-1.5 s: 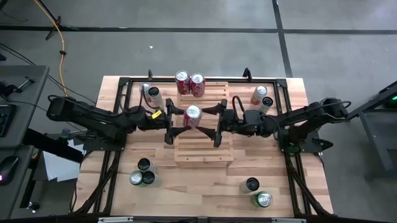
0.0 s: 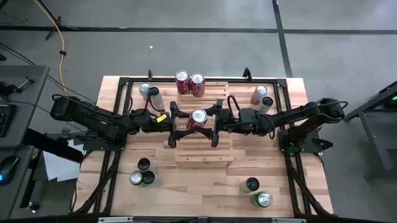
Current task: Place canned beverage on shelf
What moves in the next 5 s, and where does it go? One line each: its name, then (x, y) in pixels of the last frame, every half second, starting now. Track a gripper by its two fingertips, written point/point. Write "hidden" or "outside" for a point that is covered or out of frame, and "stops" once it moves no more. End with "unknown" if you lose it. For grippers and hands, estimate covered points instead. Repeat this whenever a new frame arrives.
dark red soda can: (197, 120) (205, 108) (213, 95) (217, 87) (216, 87) stops
robot's left gripper: (194, 116)/(195, 129) (191, 111)/(193, 128) (174, 106)/(175, 124) (171, 105)/(172, 123) (171, 105)/(172, 123) (171, 105)/(172, 123) (172, 106)/(173, 124) (172, 106)/(173, 124) (173, 108)/(173, 125) (173, 108)/(174, 125) (166, 110)/(169, 128)
robot's right gripper: (193, 127)/(195, 113) (200, 118)/(205, 106) (211, 96)/(219, 88) (210, 85)/(219, 78) (210, 86)/(218, 79) (207, 88)/(218, 79) (205, 88)/(215, 77) (207, 83)/(217, 72) (226, 99)/(234, 85) (232, 122)/(235, 106) (233, 124)/(234, 108)

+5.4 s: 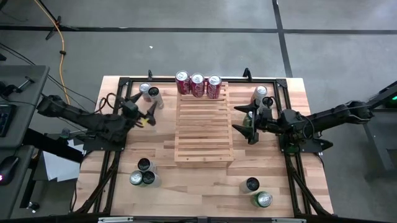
silver can with black top: (156, 98) (156, 98) (156, 98) (156, 98) (156, 99) (156, 100) (157, 100) (167, 102) (175, 102) (179, 98) (183, 94)
robot's left gripper: (143, 92)/(156, 101) (141, 90)/(155, 95) (148, 88)/(161, 94) (149, 89)/(162, 94) (150, 89)/(162, 93) (152, 88)/(160, 92) (153, 90)/(160, 96) (151, 86)/(158, 95) (177, 90)/(181, 101) (181, 84)/(185, 94) (182, 82)/(187, 93)

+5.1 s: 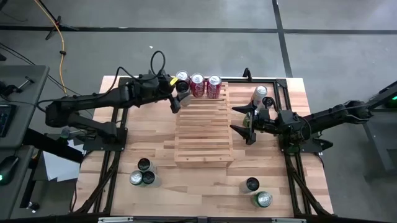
robot's left gripper: (184, 82)/(189, 93) (183, 81)/(189, 92) (183, 79)/(189, 92) (181, 77)/(188, 91) (173, 72)/(180, 86) (169, 84)/(174, 99) (168, 102)/(170, 117) (167, 106)/(169, 121) stops
robot's right gripper: (231, 125)/(232, 109) (230, 125)/(232, 109) (230, 125)/(232, 109) (230, 125)/(232, 109) (230, 125)/(232, 109) (230, 125)/(231, 109) (230, 120)/(233, 106) (244, 95)/(258, 91) (256, 96)/(270, 96) (260, 97)/(275, 97) (258, 100)/(273, 100)

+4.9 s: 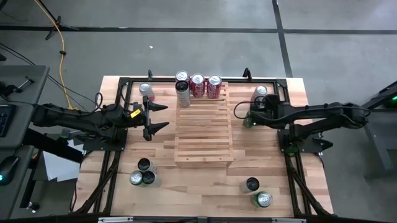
silver can with black top: hidden hidden hidden hidden (228, 106) (212, 113) stops
robot's right gripper: (258, 99)/(273, 99) (260, 99)/(274, 100) (261, 99)/(271, 99) (250, 85)/(261, 80) (219, 105)/(226, 96) (201, 111)/(208, 101) (202, 113)/(208, 103) (200, 114)/(208, 101) (206, 115)/(211, 100) (228, 119)/(232, 105) (223, 117)/(225, 104)

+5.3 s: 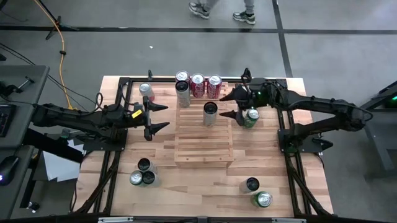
silver can with black top: (210, 114) (207, 114) (207, 115) (207, 116) (207, 115) (206, 114) (204, 108) (206, 101) (205, 100) (201, 99) (197, 98)
robot's right gripper: (219, 113)/(219, 100) (214, 116)/(211, 104) (214, 118)/(209, 106) (211, 118)/(208, 105) (206, 119)/(203, 107) (206, 117)/(203, 106) (202, 107)/(206, 98) (200, 100)/(206, 93) (200, 99)/(207, 92) (192, 99)/(199, 91) (192, 95)/(199, 88)

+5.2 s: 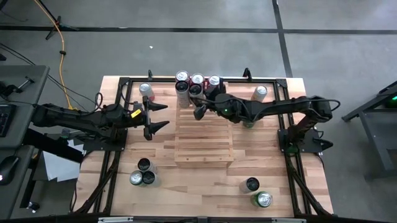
robot's right gripper: (191, 96)/(199, 89) (192, 95)/(200, 88) (192, 95)/(200, 88) (191, 95)/(200, 88) (191, 96)/(200, 87) (191, 96)/(201, 86) (198, 96)/(209, 85) (201, 106)/(210, 93) (206, 104)/(215, 93) (209, 98)/(210, 98) (207, 95)/(207, 95)

